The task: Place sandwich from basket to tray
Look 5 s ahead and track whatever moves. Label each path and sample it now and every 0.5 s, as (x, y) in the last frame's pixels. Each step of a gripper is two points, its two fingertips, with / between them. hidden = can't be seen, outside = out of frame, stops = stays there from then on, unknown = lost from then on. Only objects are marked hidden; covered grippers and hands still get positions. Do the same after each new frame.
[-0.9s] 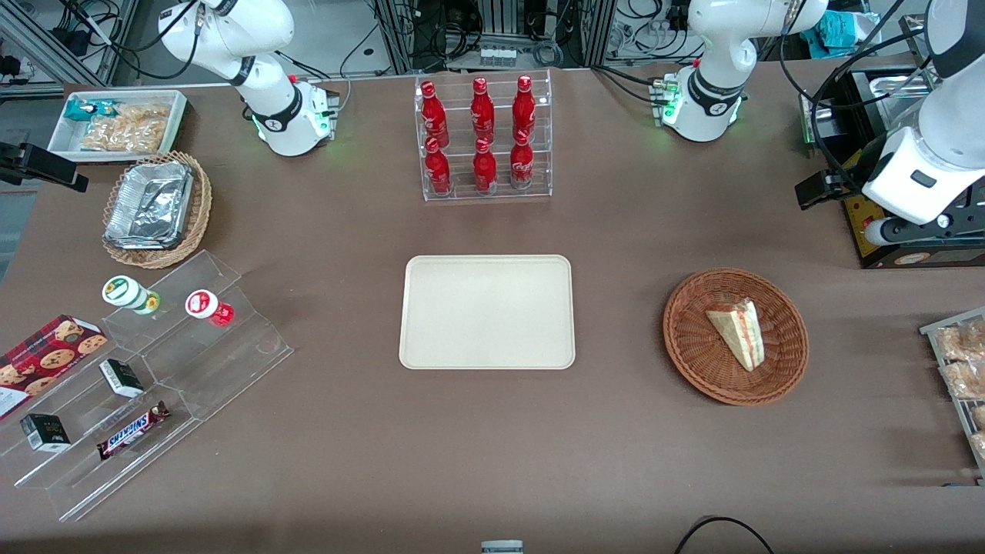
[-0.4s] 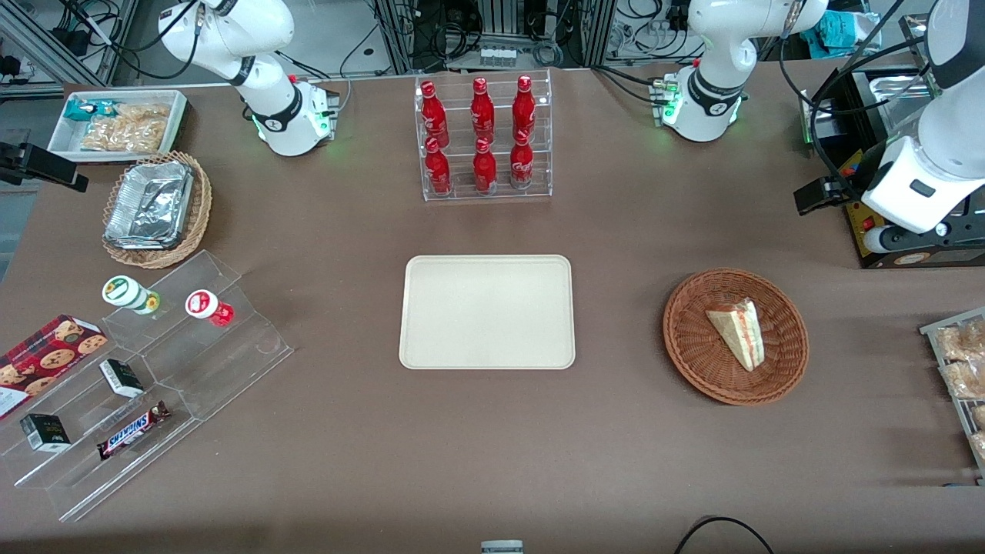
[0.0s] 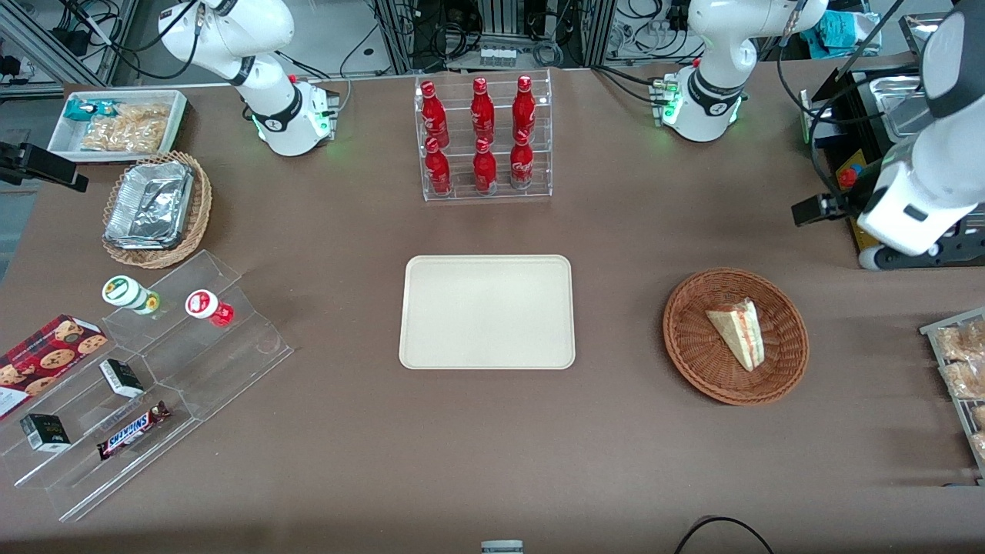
wrapped triangular sandwich: (739, 331) (739, 331) (739, 331) (739, 331) (739, 331) (743, 337) (693, 312) (579, 309) (518, 302) (493, 302) (494, 306)
gripper: (800, 220)/(862, 209) (765, 295)/(814, 278) (740, 317)/(781, 300) (727, 326)/(764, 310) (723, 327)/(757, 311) (733, 327)/(746, 322) (690, 298)/(700, 296) (572, 281)/(581, 280) (502, 276)/(510, 276) (487, 282)/(497, 282) (482, 285)/(505, 284)

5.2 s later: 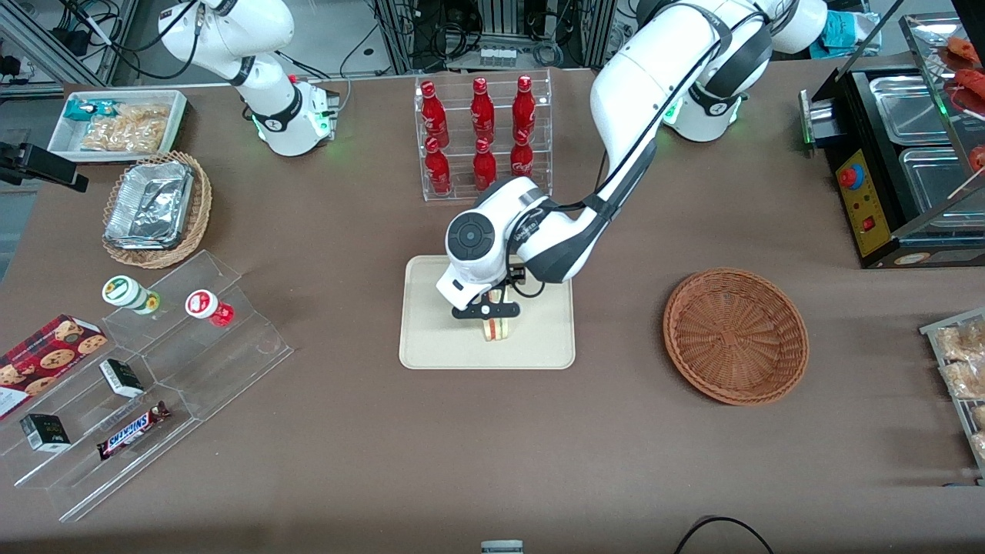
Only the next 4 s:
gripper: (476, 285)/(510, 284) (481, 303)/(523, 299) (553, 315)/(603, 306) (733, 293)/(793, 288) (805, 250)/(870, 244) (822, 237)/(887, 229) (828, 212)/(892, 202) (827, 219)/(889, 210) (823, 223)/(888, 214)

